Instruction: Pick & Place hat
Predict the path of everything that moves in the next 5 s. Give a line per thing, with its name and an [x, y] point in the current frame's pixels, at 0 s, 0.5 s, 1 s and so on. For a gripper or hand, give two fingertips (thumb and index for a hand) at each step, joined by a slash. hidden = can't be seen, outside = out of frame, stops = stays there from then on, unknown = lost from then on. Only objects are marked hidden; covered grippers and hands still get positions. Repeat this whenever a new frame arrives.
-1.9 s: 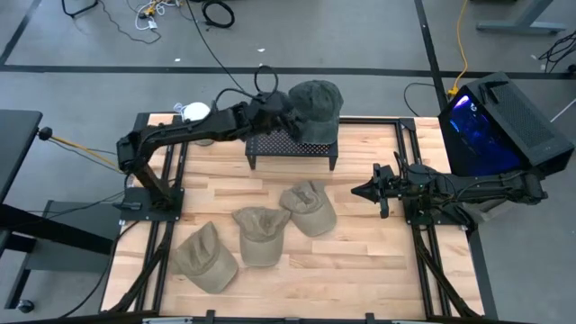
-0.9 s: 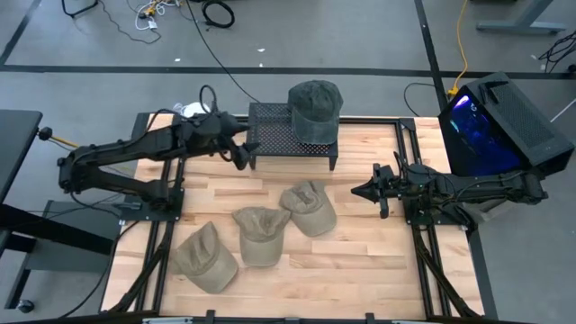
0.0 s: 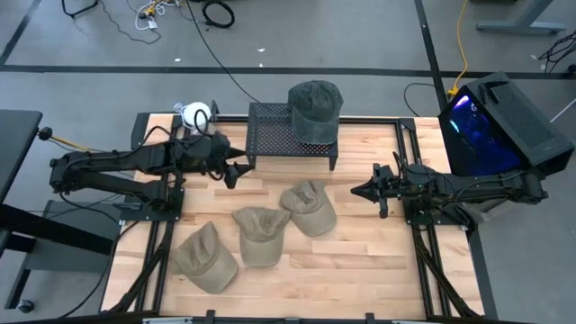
robot's right gripper: [351, 191]/[351, 191] [351, 187]/[351, 187] [353, 184]/[353, 184] [355, 184]/[355, 184] [356, 190]/[356, 190] [360, 193]/[360, 193] stops

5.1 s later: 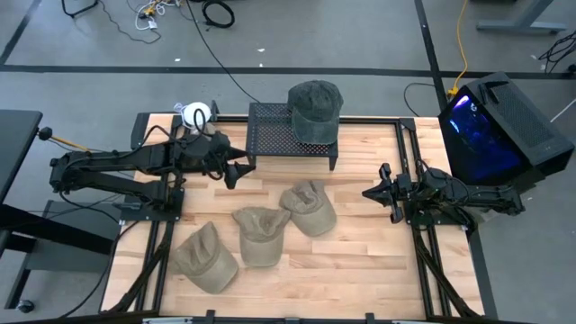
robot's left gripper: [249, 154]/[256, 167] [251, 158]/[256, 171] [253, 169]/[255, 184] [252, 172]/[254, 190] [262, 187]/[258, 208] [269, 199]/[258, 217] [270, 215]/[256, 229] [268, 223]/[255, 234] [267, 222]/[256, 230] [264, 224]/[258, 228] [262, 224]/[260, 226]

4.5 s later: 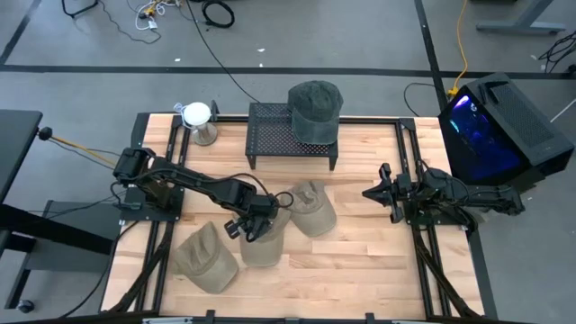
tan baseball cap: [261, 235] [262, 235] [261, 230] [256, 218] [250, 202] [261, 169] [264, 138] [265, 131] [268, 127] stops
robot's left gripper: [264, 224]/[258, 228] [262, 224]/[260, 226] [256, 223]/[256, 223] [249, 214]/[249, 214] [244, 194]/[244, 194] [252, 160]/[252, 160] [255, 129]/[255, 129] [259, 122]/[259, 122] [262, 118]/[262, 119] stops

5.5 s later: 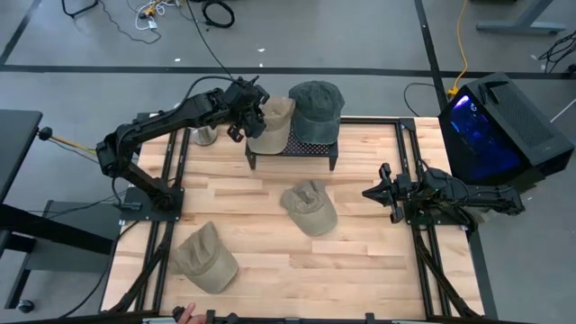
robot's left gripper: [264, 116]/[264, 116] [265, 117]/[265, 117] [267, 113]/[266, 116] [266, 111]/[264, 115] [259, 115]/[258, 120] [243, 139]/[241, 144] [244, 169]/[241, 174] [233, 195]/[229, 200] [223, 220]/[218, 225] [220, 225]/[216, 229] [210, 237]/[205, 241]

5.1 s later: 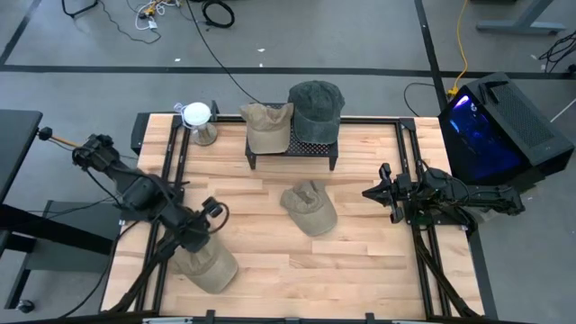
tan baseball cap: [204, 258] [204, 258] [204, 258] [204, 258] [204, 258] [204, 258] [206, 260] [208, 262] [212, 256] [227, 236] [243, 203]
robot's left gripper: [208, 239]/[203, 244] [208, 244]/[201, 250] [207, 249]/[194, 261] [203, 254]/[192, 265] [202, 254]/[192, 263] [200, 253]/[195, 258] [198, 256]/[197, 256] [200, 262]/[200, 262] [203, 255]/[203, 256] [222, 235]/[222, 235] [241, 194]/[241, 194]

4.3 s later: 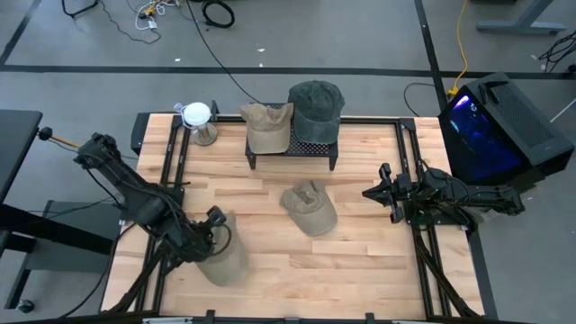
tan baseball cap: [220, 249] [238, 217] [249, 179] [259, 140] [264, 121] [266, 117] [269, 112] stops
human hand: outside outside outside outside outside outside [195, 321]/[181, 311] [198, 322]/[187, 313] [202, 322]/[194, 314] stops
robot's left gripper: [213, 245]/[213, 245] [235, 213]/[235, 213] [245, 165]/[245, 165] [254, 127]/[254, 127] [254, 102]/[254, 102] [258, 100]/[257, 100] [265, 99]/[264, 99] stops

